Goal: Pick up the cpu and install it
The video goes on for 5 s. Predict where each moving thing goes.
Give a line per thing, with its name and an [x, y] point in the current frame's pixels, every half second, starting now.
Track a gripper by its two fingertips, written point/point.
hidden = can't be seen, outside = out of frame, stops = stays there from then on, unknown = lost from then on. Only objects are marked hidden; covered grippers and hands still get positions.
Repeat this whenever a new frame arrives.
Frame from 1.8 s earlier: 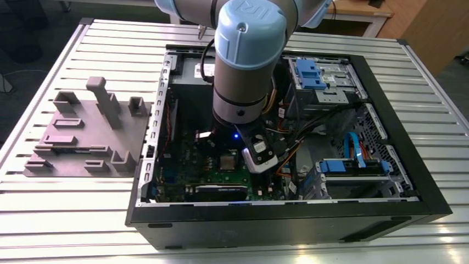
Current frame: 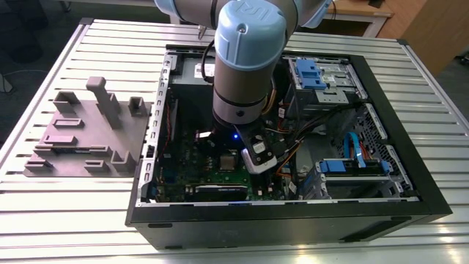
gripper: [240, 167]/[223, 166] [240, 167]/[223, 166] [241, 166]/[222, 166] [243, 166]/[220, 166] [243, 166]/[220, 165] [242, 163]/[220, 163] [237, 162]/[225, 162] [233, 162]/[229, 162] stops

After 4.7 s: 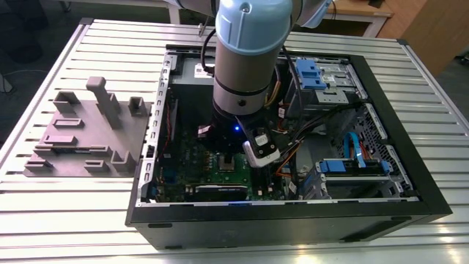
gripper: [231, 162]/[231, 162] [231, 162]/[231, 162] [231, 161]/[231, 161] [232, 159]/[231, 159] [232, 155]/[232, 155] [232, 151]/[232, 151] stops

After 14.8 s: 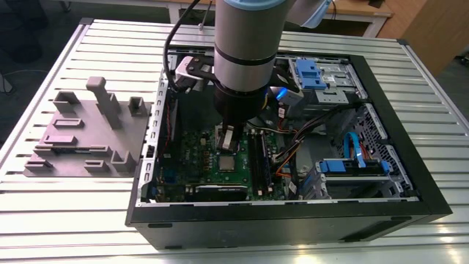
gripper: [234, 152]/[234, 152] [234, 152]/[234, 152] [234, 152]/[234, 152] [235, 150]/[235, 150] [235, 143]/[235, 143] stops

